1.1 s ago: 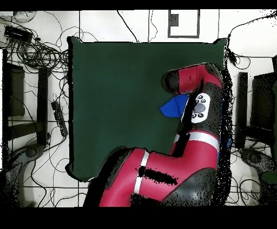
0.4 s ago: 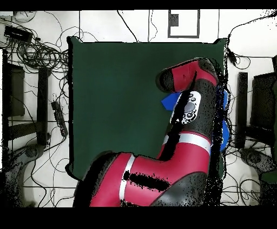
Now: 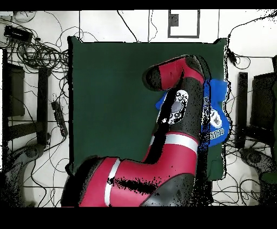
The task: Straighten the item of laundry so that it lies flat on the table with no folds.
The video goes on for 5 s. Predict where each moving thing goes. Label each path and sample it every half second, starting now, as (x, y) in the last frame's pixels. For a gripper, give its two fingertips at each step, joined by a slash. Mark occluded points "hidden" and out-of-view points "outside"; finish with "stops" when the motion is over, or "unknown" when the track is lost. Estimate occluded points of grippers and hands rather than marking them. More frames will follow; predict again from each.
blue printed T-shirt: (198, 110) (185, 103) (169, 94) (161, 90) (167, 88) (172, 88) (171, 88) (169, 86) (164, 82) (160, 81) (152, 79)
gripper: (196, 82)/(196, 82) (174, 84)/(174, 84) (148, 83)/(148, 83) (135, 80)/(135, 80) (164, 66)/(164, 66) (183, 68)/(183, 68) (178, 68)/(178, 68) (170, 65)/(170, 65) (154, 60)/(154, 60) (142, 60)/(142, 60) (125, 68)/(125, 68)

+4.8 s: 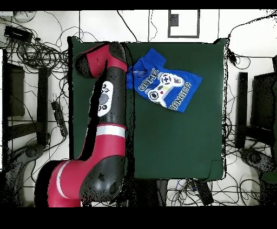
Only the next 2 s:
blue printed T-shirt: (158, 80) (144, 78) (140, 76) (134, 76) (132, 76)
gripper: (129, 69)/(129, 69) (115, 67)/(115, 67) (111, 68)/(111, 68) (106, 77)/(106, 77) (107, 82)/(107, 82)

